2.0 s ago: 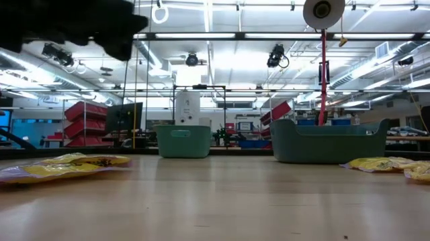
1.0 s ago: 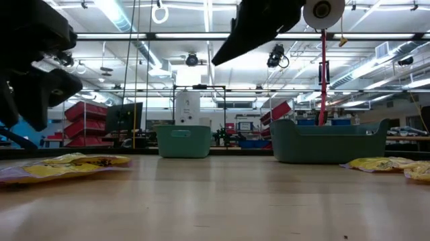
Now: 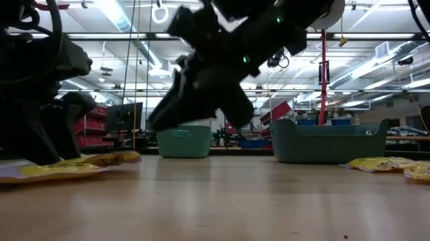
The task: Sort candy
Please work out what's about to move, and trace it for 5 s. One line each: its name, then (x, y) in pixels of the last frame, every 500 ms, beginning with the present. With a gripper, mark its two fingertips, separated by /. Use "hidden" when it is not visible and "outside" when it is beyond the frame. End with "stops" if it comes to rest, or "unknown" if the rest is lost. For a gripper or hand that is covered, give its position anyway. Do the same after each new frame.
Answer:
yellow and red candy bag: (106, 161) (111, 161) (116, 162) (118, 162) (122, 155) (128, 142) (165, 93) (240, 39) (330, 33) hidden hidden
robot's left gripper: (77, 163)/(58, 168) (84, 167)/(67, 172) (91, 169)/(75, 175) (95, 173)/(79, 179) (101, 171)/(85, 176) (93, 167)/(76, 172) (103, 138)/(88, 141) (126, 97)/(116, 99) (134, 71)/(127, 73) (135, 69)/(129, 70) (135, 69)/(129, 70)
robot's right gripper: (154, 123)/(153, 117) (161, 162)/(154, 147) (148, 154)/(140, 137) (164, 168)/(154, 152) (151, 156)/(148, 151) (152, 150)/(152, 149) (185, 84)/(185, 84) (247, 33)/(247, 33) (383, 10)/(383, 10) outside outside

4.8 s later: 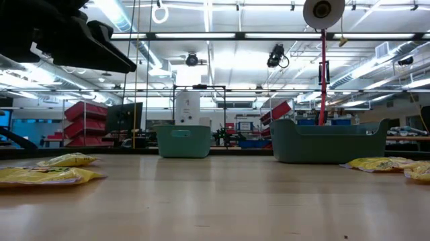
robot's left gripper: (135, 69)/(129, 70) (135, 69)/(129, 70) (134, 70)/(128, 71) (134, 72)/(127, 73) (134, 72)/(127, 73) (134, 71)/(128, 72) (134, 72)/(127, 73) (134, 72)/(127, 74) (133, 74)/(126, 76) (131, 78)/(124, 81) (131, 78)/(124, 80)
robot's right gripper: outside outside outside outside outside outside (397, 94)/(392, 95) (379, 149)/(368, 144) (381, 161)/(364, 155) (395, 177)/(378, 168) (391, 176)/(391, 176)

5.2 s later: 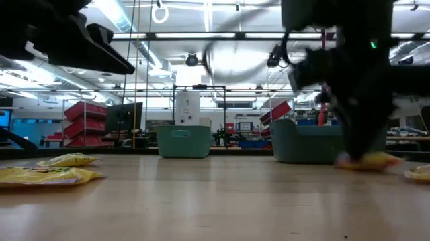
yellow and red candy bag: (370, 161) (277, 82) (202, 4) (195, 3) (189, 1) (183, 0) (195, 20) (210, 31) (231, 12) (237, 8) (251, 6)
robot's left gripper: (133, 72)/(126, 73) (136, 46)/(124, 42) (147, 3)/outside outside outside outside (192, 27)/(191, 27) (195, 31)/(195, 30) (217, 12)/(217, 12) (217, 6)/(217, 5) (215, 28)/(216, 21)
robot's right gripper: (361, 163)/(361, 163) (268, 61)/(268, 61) outside outside outside outside outside outside outside outside outside

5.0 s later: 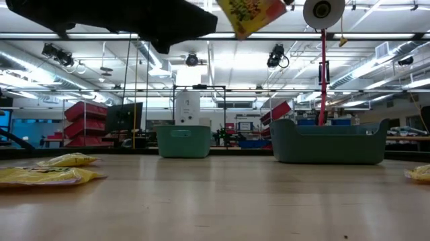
robot's left gripper: (215, 28)/(216, 21) (208, 52)/(208, 47) (208, 50)/(209, 46) (208, 50)/(209, 46) (208, 50)/(209, 46) (208, 50)/(209, 46) (207, 55)/(208, 51) (206, 56)/(207, 52) (206, 55)/(204, 52) (174, 38)/(170, 36) (153, 39)/(149, 38)
robot's right gripper: outside outside outside outside outside outside outside outside (424, 27)/(421, 32) (356, 73)/(353, 77) (424, 136)/(406, 141)

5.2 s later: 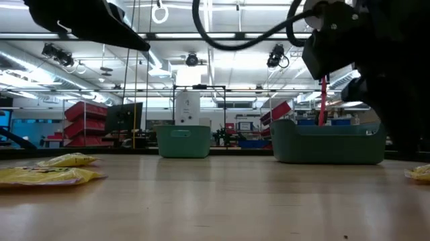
yellow and red candy bag: (426, 173) (426, 173) (423, 173) (396, 154) hidden hidden hidden hidden hidden hidden (211, 5)
robot's left gripper: (149, 48)/(145, 48) (147, 53)/(143, 52) (146, 54)/(143, 53) (146, 57)/(143, 55) (168, 6)/outside outside outside outside outside outside outside
robot's right gripper: outside/(413, 153) outside/(407, 176) (421, 185)/(409, 182) (367, 164)/(367, 164) (242, 2)/(242, 2) outside outside outside outside outside outside

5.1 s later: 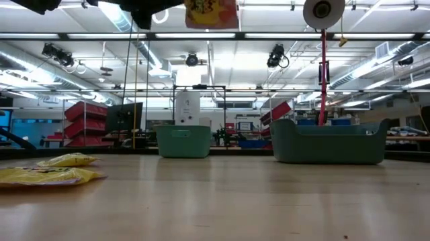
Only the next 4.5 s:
yellow and red candy bag: (211, 5) (211, 15) (224, 6) (224, 3) hidden hidden hidden hidden hidden hidden
robot's left gripper: outside (198, 11)/(198, 11) outside outside (211, 4)/outside (209, 15)/(211, 10) (207, 23)/(209, 19) (205, 31)/(206, 27) stops

